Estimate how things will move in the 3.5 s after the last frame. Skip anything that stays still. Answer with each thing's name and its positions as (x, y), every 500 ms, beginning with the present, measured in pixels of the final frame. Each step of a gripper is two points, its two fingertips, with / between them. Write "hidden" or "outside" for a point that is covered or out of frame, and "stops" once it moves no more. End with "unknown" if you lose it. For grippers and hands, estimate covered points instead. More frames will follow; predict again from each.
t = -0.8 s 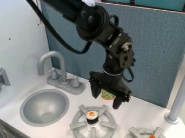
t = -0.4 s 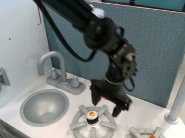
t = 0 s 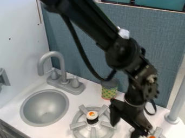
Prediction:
small yellow and orange toy: (151, 137) hidden hidden hidden (138, 123) (134, 113) (129, 118) (127, 120)
black robot gripper: (113, 126)/(133, 137) outside outside outside (133, 124)/(139, 126) (129, 114)/(135, 116) (125, 119)/(131, 121) (122, 121)/(130, 125)

